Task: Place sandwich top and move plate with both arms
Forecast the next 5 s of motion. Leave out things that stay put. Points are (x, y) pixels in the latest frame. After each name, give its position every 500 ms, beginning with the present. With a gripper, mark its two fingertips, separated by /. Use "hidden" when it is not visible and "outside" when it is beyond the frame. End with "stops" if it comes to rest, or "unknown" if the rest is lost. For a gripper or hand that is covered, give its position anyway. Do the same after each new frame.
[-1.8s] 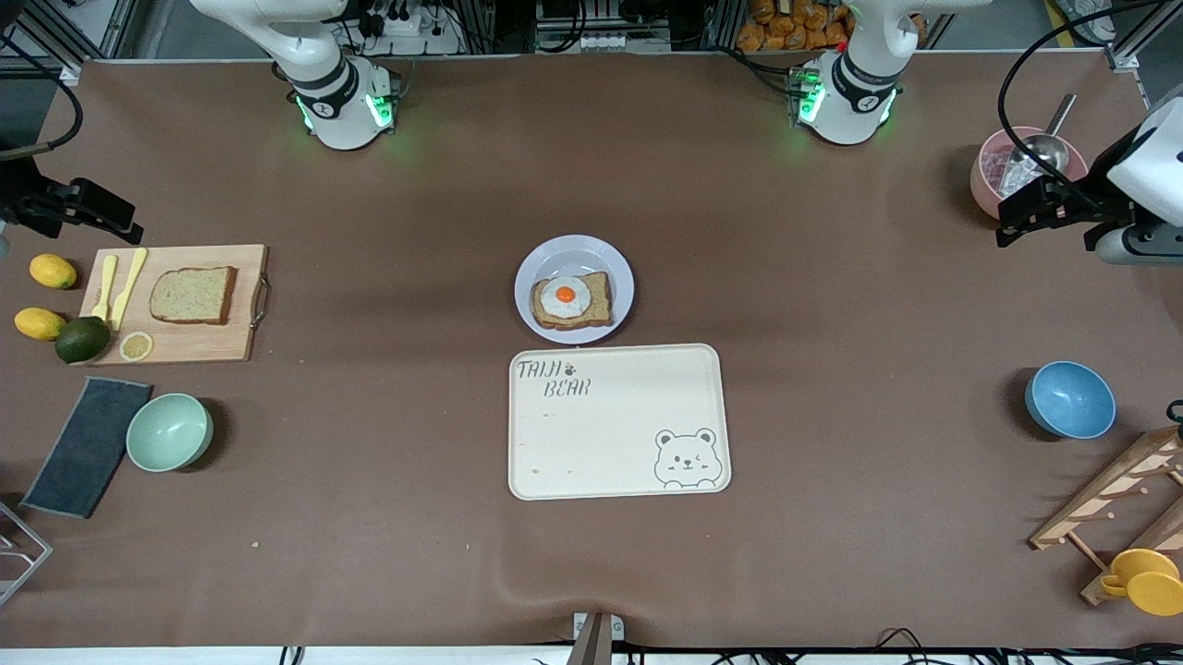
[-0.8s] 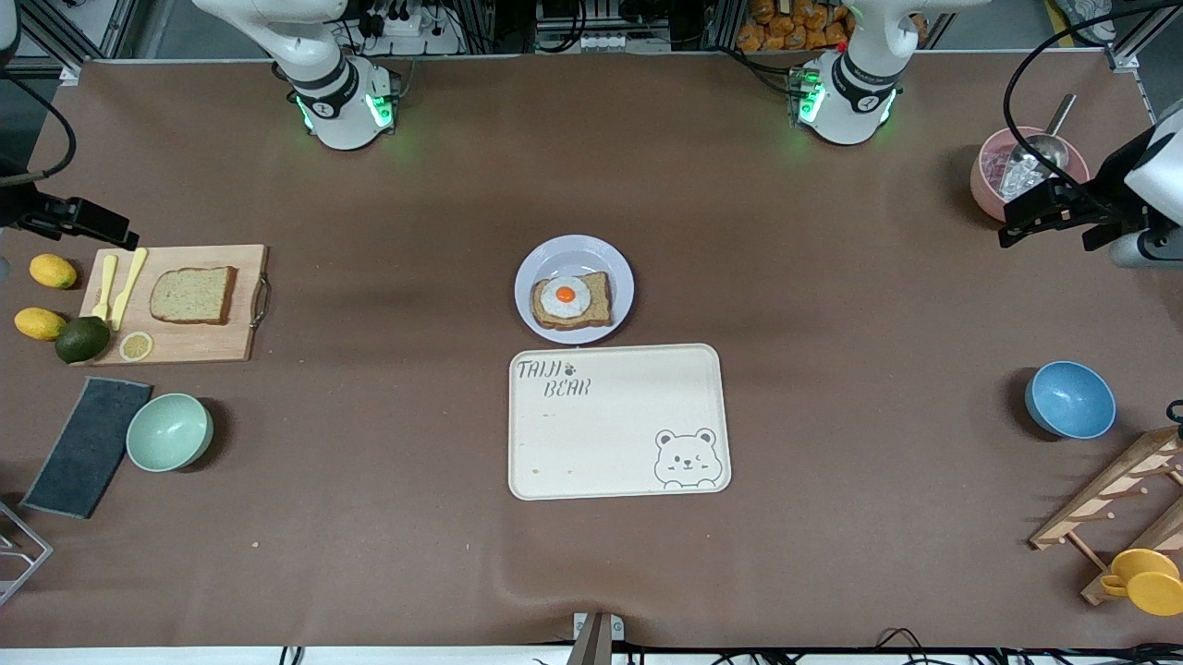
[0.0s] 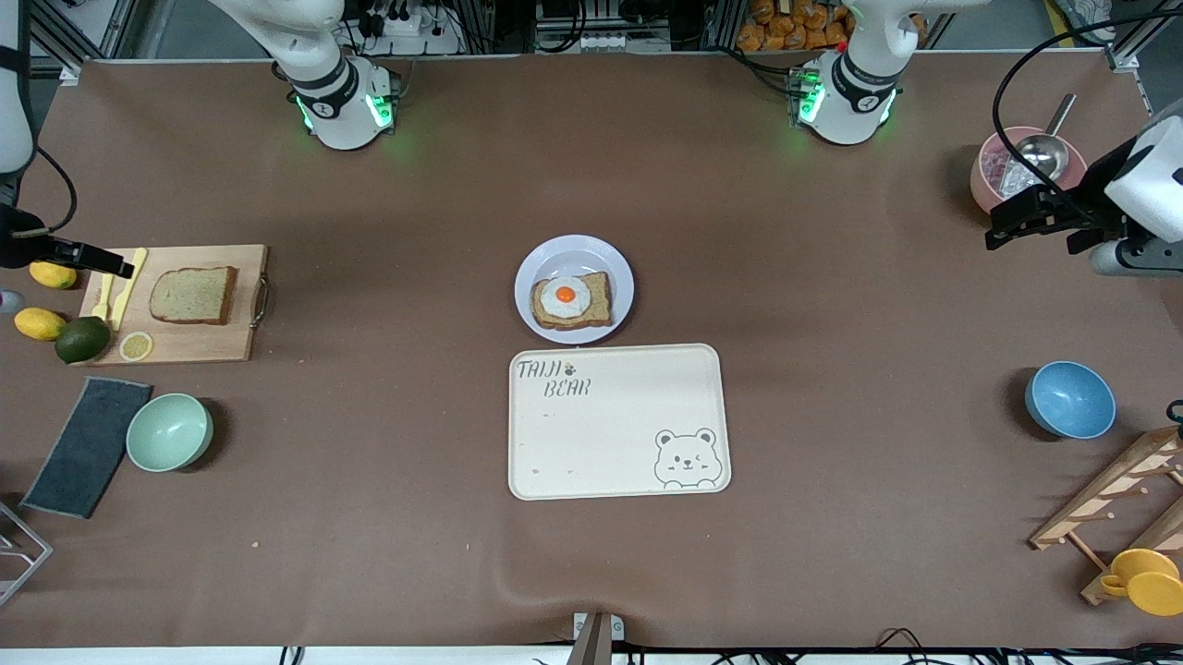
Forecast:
plain bread slice: (192, 296) (192, 296) (192, 296) (192, 296) (192, 296) (190, 297) (182, 306) (206, 318) (246, 329) (337, 336) (452, 325)
robot's left gripper: (991, 244)/(1065, 247) (983, 244)/(1055, 248) (969, 247)/(1036, 250) (936, 251)/(997, 255) (924, 257)/(983, 260) (893, 275)/(944, 278) (901, 281)/(946, 281) (889, 294)/(923, 294) (886, 297)/(916, 297) (874, 299)/(896, 294) (828, 288)/(840, 286)
robot's right gripper: (75, 262)/(129, 272) (111, 277)/(155, 279) (128, 292)/(168, 290) (142, 292)/(170, 291) (155, 292)/(166, 292) (158, 293)/(161, 293) (146, 299)/(150, 299) (125, 308)/(130, 307) (162, 323)/(166, 321) (295, 339)/(299, 337) (415, 335)/(418, 333)

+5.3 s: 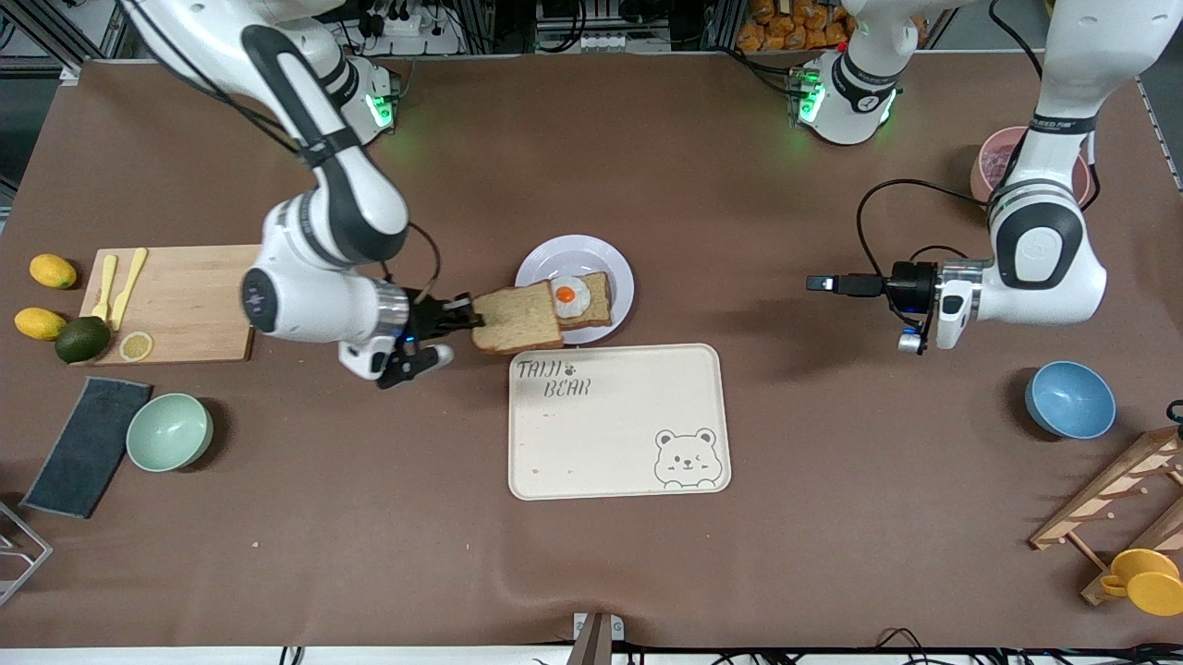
plain bread slice: (516, 318) (559, 301) (564, 291) (569, 288) (564, 296) stops
robot's left gripper: (807, 284)/(817, 283) (776, 283)/(786, 286) (753, 275)/(761, 284) (728, 276)/(736, 290) (693, 279)/(701, 292) (675, 277)/(682, 289) (658, 272)/(665, 282) (646, 277)/(653, 284) (631, 278)/(637, 284) (624, 282)/(629, 287) (622, 285)/(624, 288)
robot's right gripper: (480, 322)/(483, 320) (525, 307)/(529, 305) (531, 292)/(535, 291) (534, 289)/(537, 288) (517, 299)/(537, 292) (471, 324)/(507, 312) (318, 338)/(362, 327) (155, 301)/(209, 294) (80, 259)/(143, 258) (60, 222)/(130, 221) (30, 209)/(105, 208)

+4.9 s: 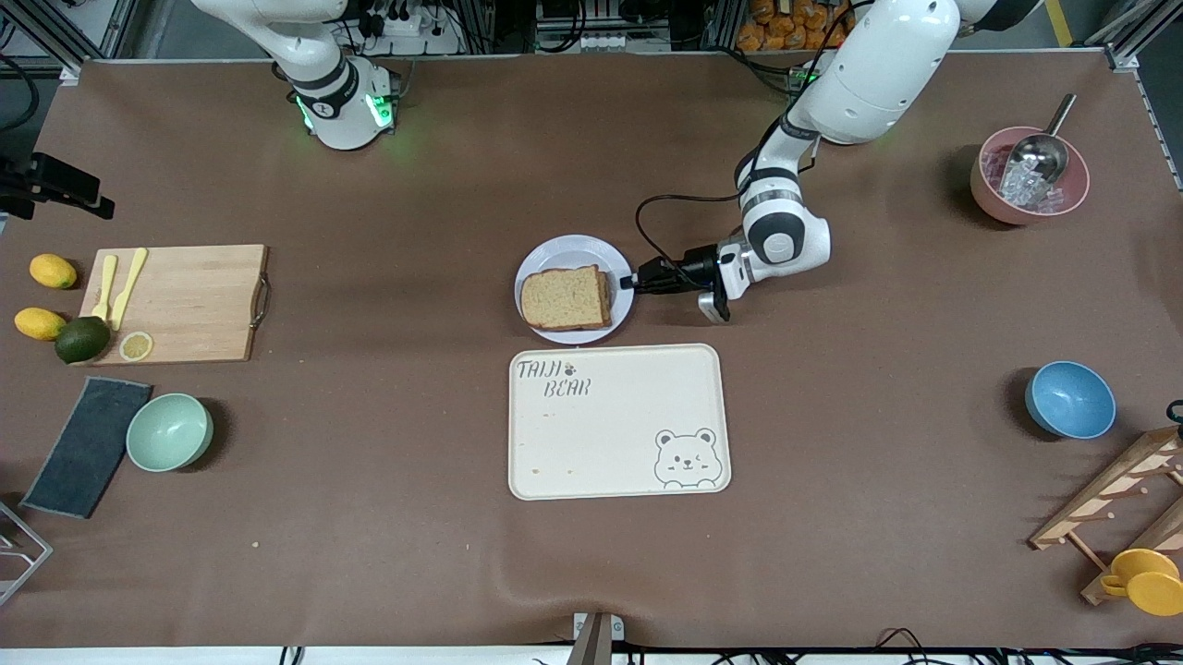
plain bread slice: (562, 299) (561, 299) (559, 302) (563, 308) (580, 321) (617, 353) (633, 386) (651, 407) (661, 418) stops
round white plate: (573, 288) (572, 289) (571, 293) (578, 299) (593, 311) (624, 342) (636, 374) (652, 393) (660, 403) stops
toasted bread slice: (571, 301) (570, 302) (569, 304) (575, 310) (590, 322) (626, 353) (637, 387) (653, 407) (662, 418) stops
robot's left gripper: (621, 285)/(625, 288) (620, 288)/(621, 288) (620, 289)/(620, 290) (626, 292)/(627, 293) (638, 297)/(639, 298) (681, 328)/(681, 329) (690, 361)/(690, 362) (704, 380)/(704, 380) (711, 384)/(711, 384) stops
robot's right gripper: (35, 212)/(109, 211) (5, 215)/(83, 216) outside/(74, 216) outside/(75, 216) outside/(76, 216) (8, 207)/(86, 207) stops

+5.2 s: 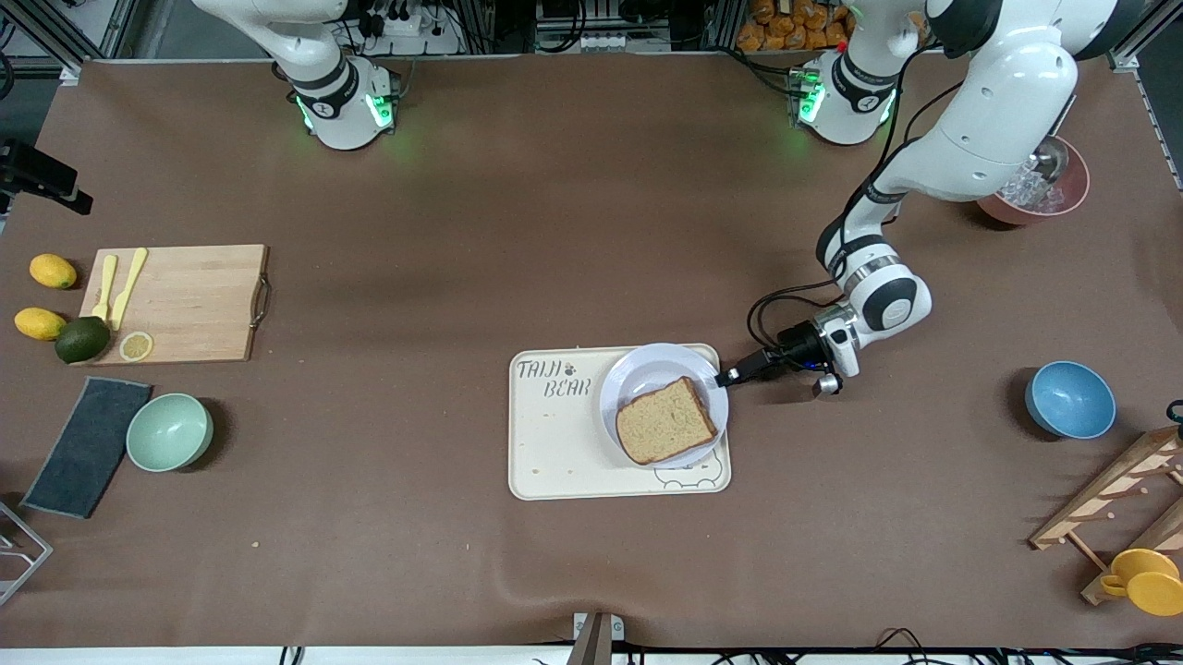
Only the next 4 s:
robot's left gripper: (719, 383)/(719, 385) (748, 381)/(749, 382) (787, 367)/(790, 369) (844, 358)/(851, 359) (907, 319)/(920, 321) (963, 241)/(1009, 244) (1016, 231)/(1096, 230) (1008, 235)/(1088, 233) (993, 231)/(1073, 230)

